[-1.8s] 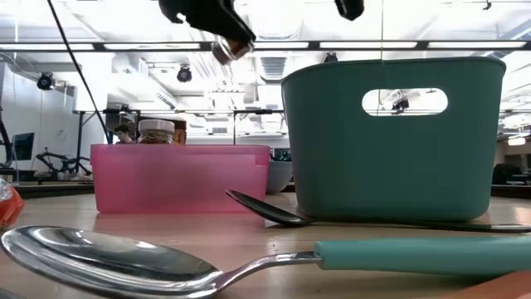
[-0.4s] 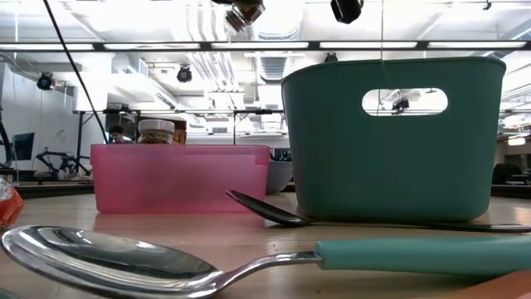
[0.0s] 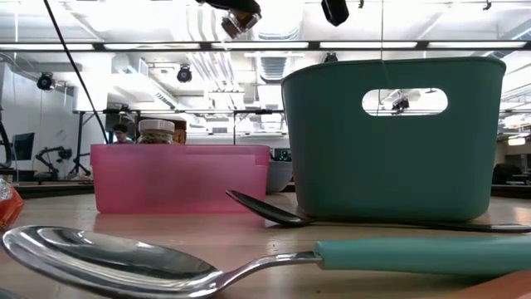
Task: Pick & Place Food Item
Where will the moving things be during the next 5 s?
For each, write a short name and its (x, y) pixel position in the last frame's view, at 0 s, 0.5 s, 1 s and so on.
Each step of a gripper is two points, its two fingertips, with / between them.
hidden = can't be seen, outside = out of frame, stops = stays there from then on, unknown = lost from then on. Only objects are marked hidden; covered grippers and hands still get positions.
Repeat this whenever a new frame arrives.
robot's left gripper: (259, 11)/(257, 8) (259, 11)/(257, 9) (255, 16)/(252, 14) (254, 16)/(251, 14) (255, 12)/(252, 10) (255, 13)/(252, 11) (253, 9)/(251, 2) outside outside outside outside
robot's right gripper: outside outside outside/(264, 10) outside/(257, 26) outside/(253, 36) (232, 7)/(243, 29) (232, 2)/(242, 24) outside outside outside outside

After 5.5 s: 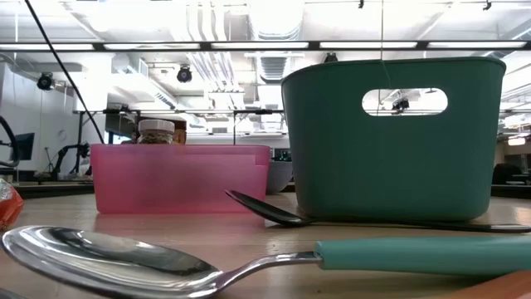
orange-label spice jar: hidden hidden hidden (164, 23) (154, 87) (154, 136) (126, 173) (129, 179) (133, 183) stops
robot's left gripper: outside outside outside (177, 28)/(158, 15) (170, 86)/(142, 81) (172, 132)/(141, 133) (142, 168)/(109, 169) (144, 172)/(111, 173) (175, 154)/(111, 157) (199, 74)/(169, 74) (193, 90)/(196, 89)

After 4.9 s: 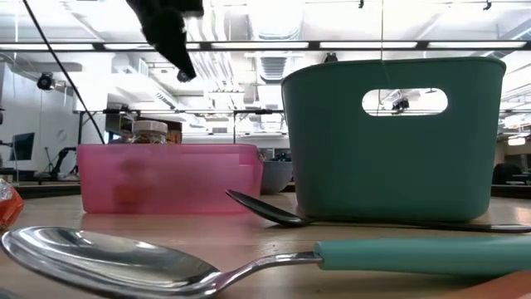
robot's left gripper: (194, 78)/(195, 78) (190, 141)/(192, 139) (172, 166)/(170, 162) (207, 160)/(205, 158) (215, 161)/(210, 161) (213, 172)/(206, 176) (213, 182)/(207, 183) (210, 182)/(208, 183) (206, 159)/(205, 158) (206, 97)/(207, 92) outside

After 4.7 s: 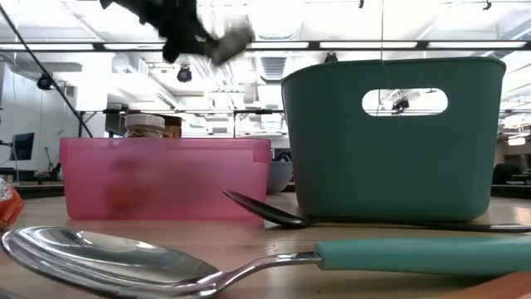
robot's left gripper: (213, 57)/(216, 46) outside outside outside outside outside outside outside outside outside outside

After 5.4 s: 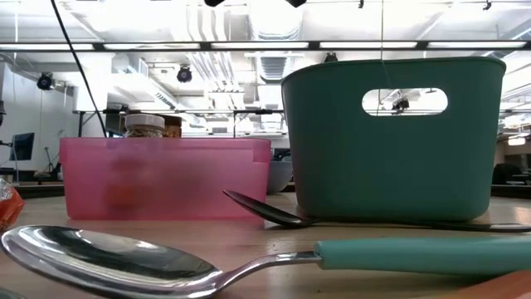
green herb jar: hidden hidden hidden (212, 27) (210, 94) (202, 147) (197, 165) stops
robot's left gripper: outside outside outside (216, 15)/outside (225, 88)/(216, 79) (213, 127)/(202, 122) (208, 146)/(199, 142) (211, 146)/(199, 142) (214, 139)/(200, 131) (211, 86)/(202, 72) (158, 70)/(164, 50)

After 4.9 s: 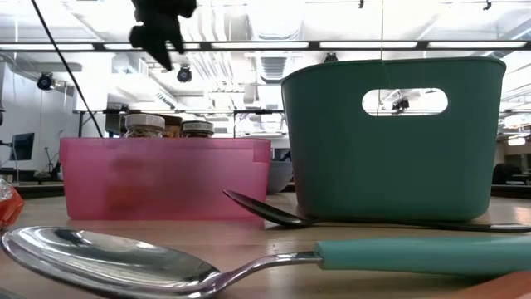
orange snack bag: (5, 203) (5, 203) (5, 203) (5, 203) (5, 204) (4, 205) (2, 205) (0, 156) (7, 43) (66, 28) (125, 14)
robot's left gripper: (171, 70)/(183, 54) (69, 80)/(68, 45) outside outside outside outside outside outside outside outside outside

